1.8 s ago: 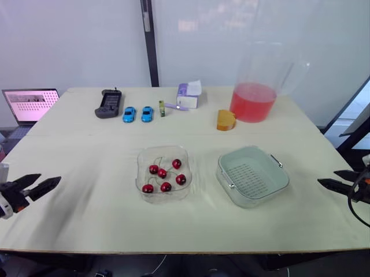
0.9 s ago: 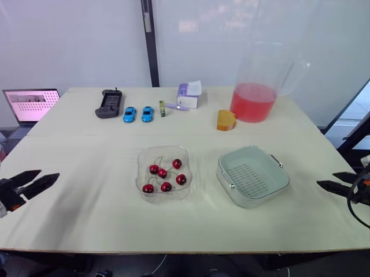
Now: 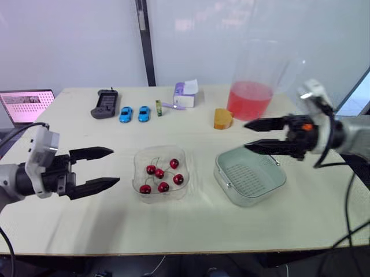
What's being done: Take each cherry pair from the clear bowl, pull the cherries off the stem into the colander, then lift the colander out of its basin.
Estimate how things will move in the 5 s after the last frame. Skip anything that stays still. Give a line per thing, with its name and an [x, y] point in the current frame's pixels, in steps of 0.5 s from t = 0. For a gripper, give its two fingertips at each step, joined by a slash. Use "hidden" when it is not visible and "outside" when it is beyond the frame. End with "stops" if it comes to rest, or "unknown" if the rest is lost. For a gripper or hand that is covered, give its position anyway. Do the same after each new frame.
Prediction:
red cherry: [160, 173] [160, 173] hidden hidden hidden [157, 173] [157, 172] [155, 154] [169, 147] [167, 158] [167, 163]
red cherry: [151, 170] [151, 170] [149, 170] [149, 170] [149, 170] [149, 170] [150, 169] [146, 149] [158, 142] [153, 154] [151, 160]
green forked cherry stem: [156, 162] [156, 162] [154, 162] [154, 162] [154, 162] [154, 162] [154, 161] [152, 141] [162, 132] [156, 142] [154, 147]
left gripper: [114, 151]/[120, 179] [101, 156]/[109, 182] [97, 153]/[108, 178] [100, 156]/[112, 181] [103, 158]/[114, 184] [103, 157]/[114, 182] [103, 156]/[114, 181] [104, 152]/[115, 177] [107, 127]/[119, 144] [139, 125]/[146, 138] [155, 127]/[159, 139]
right gripper: [243, 126]/[243, 145] [168, 152]/[164, 156] [151, 177]/[146, 183] [148, 171]/[142, 178] [155, 170]/[149, 176] [156, 170]/[149, 179] [158, 170]/[153, 178] [157, 152]/[152, 159] [171, 143]/[166, 153] [167, 152]/[168, 165] [165, 156]/[168, 170]

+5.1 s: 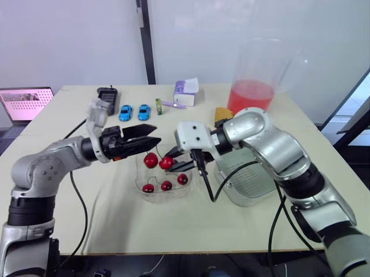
red cherry: [166, 163] [165, 163] [164, 163] [163, 161] [163, 155] [160, 148] [158, 144] [159, 145] [179, 144] [204, 142] [232, 154]
red cherry: [151, 160] [150, 160] [149, 160] [150, 157] [149, 153] [145, 147] [143, 144] [144, 145] stops
green forked cherry stem: [154, 147] [153, 148] [152, 148] [151, 146] [151, 143] [146, 136] [143, 132] [144, 133] [146, 134] [147, 135] [148, 137]
left gripper: [157, 128]/[161, 140] [161, 129]/[165, 141] [164, 133]/[166, 140] [165, 135]/[165, 137] [163, 130]/[164, 132] [157, 121]/[158, 123] [154, 117]/[155, 118] [155, 118]/[156, 120] stops
right gripper: [165, 156]/[168, 170] [163, 156]/[166, 170] [162, 155]/[164, 170] [162, 152]/[163, 170] [167, 143]/[168, 171] [176, 142]/[171, 166] [176, 140]/[167, 160] [163, 136]/[155, 155] [180, 135]/[173, 151] [204, 136]/[199, 148] [234, 145]/[229, 156]

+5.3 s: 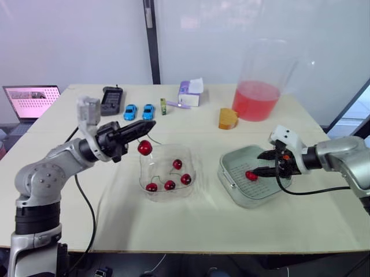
red cherry: [251, 175] [254, 184] [256, 188] [255, 188] [254, 187] [252, 186] [251, 185] [246, 181] [244, 184] [242, 188] [241, 189]
red cherry: [145, 148] [146, 147] [149, 147] [150, 147] [154, 147] [160, 147] [197, 152] [254, 163] [258, 177] [269, 181] [271, 182]
green forked cherry stem: [149, 138] [150, 137] [152, 138] [154, 138] [154, 138] [154, 137] [154, 136] [153, 136] [150, 136] [95, 161] [70, 185]
left gripper: [155, 121]/[156, 123] [157, 119]/[158, 121] [160, 120]/[161, 122] [161, 121]/[162, 123] [161, 120]/[162, 122] [161, 119]/[162, 121] [160, 118]/[160, 119] [157, 117]/[158, 119] [155, 118]/[156, 120] [96, 145]/[97, 147] [56, 164]/[76, 156]
right gripper: [257, 157]/[251, 172] [215, 140]/[213, 160] [172, 143]/[166, 162] [153, 140]/[145, 159] [155, 140]/[148, 156] [162, 143]/[157, 154] [198, 148]/[194, 158] [256, 159]/[251, 169] [262, 145]/[253, 160] [256, 129]/[254, 152] [246, 134]/[245, 159]

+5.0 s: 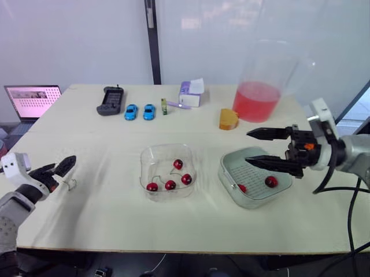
red cherry: [241, 189] [239, 188] [238, 187] [237, 185] [236, 181] [236, 179] [237, 176] [236, 173] [234, 170] hidden hidden
left gripper: [56, 164]/[76, 156] [40, 159]/[62, 151] [66, 146]/[89, 152] [124, 140]/[135, 157] [140, 145]/[145, 165] [141, 145]/[146, 165] [138, 145]/[143, 165] [129, 151]/[135, 172] [134, 151]/[139, 174] [141, 153]/[147, 175] [140, 151]/[146, 172]
right gripper: [246, 134]/[245, 159] [244, 136]/[243, 160] [242, 137]/[241, 161] [250, 145]/[247, 169] [263, 152]/[258, 176] [227, 148]/[220, 171] [187, 146]/[178, 165] [183, 157]/[175, 172] [176, 162]/[170, 177] [172, 166]/[164, 179] [171, 172]/[162, 184]

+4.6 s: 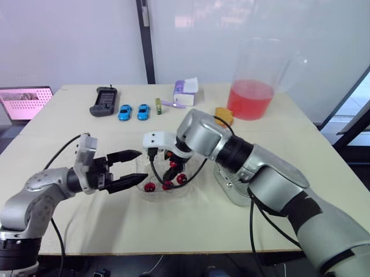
red cherry: [168, 185] [167, 185] [167, 185] [167, 183] [165, 178] [166, 176] [173, 181] [172, 182] [172, 182] [173, 181] [169, 176]
green forked cherry stem: [156, 179] [156, 179] [156, 179] [156, 178] [153, 174] [154, 173] [160, 174] [160, 176] [160, 176] [161, 176] [157, 170]
left gripper: [142, 153]/[148, 175] [139, 150]/[145, 171] [137, 148]/[144, 169] [136, 147]/[144, 167] [137, 146]/[144, 166] [136, 143]/[144, 163] [135, 140]/[143, 160] stops
right gripper: [171, 167]/[163, 179] [170, 173]/[162, 185] [171, 178]/[163, 188] [171, 179]/[165, 188] [168, 175]/[163, 183] [168, 172]/[164, 181] [176, 175]/[172, 186] [172, 168]/[165, 179] [174, 172]/[168, 183] [176, 175]/[172, 187] [172, 172]/[168, 182]

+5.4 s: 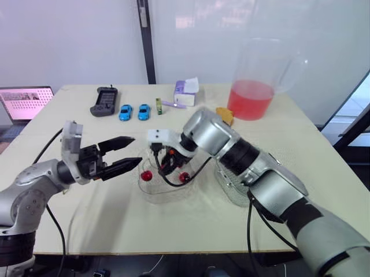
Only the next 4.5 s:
red cherry: hidden [261, 176] [258, 175] hidden hidden hidden [253, 171] stops
red cherry: [147, 175] [160, 151] [153, 157] [151, 158] [149, 161] [149, 161] [151, 159] [152, 153] [153, 155] [156, 155]
red cherry: [164, 169] [179, 149] [174, 154] [171, 155] [169, 157] [169, 156] [170, 155] [172, 148] [174, 151] [176, 152]
green forked cherry stem: [151, 163] [166, 139] [160, 144] [157, 145] [156, 148] [155, 148] [156, 147] [156, 142] [158, 143] [161, 144]
left gripper: [135, 138]/[143, 158] [134, 121]/[141, 131] [151, 123]/[155, 127] [159, 135]/[164, 141] [161, 137]/[166, 143] [164, 141]/[165, 143] [164, 140]/[165, 142] [164, 132]/[165, 134] [167, 134]/[168, 136] [170, 134]/[171, 136]
right gripper: [165, 165]/[161, 174] [180, 144]/[178, 154] [174, 147]/[173, 159] [171, 147]/[170, 160] [169, 150]/[167, 163] [169, 149]/[167, 164] [177, 146]/[175, 170] [196, 133]/[190, 155] [191, 152]/[183, 168] [179, 148]/[166, 164]

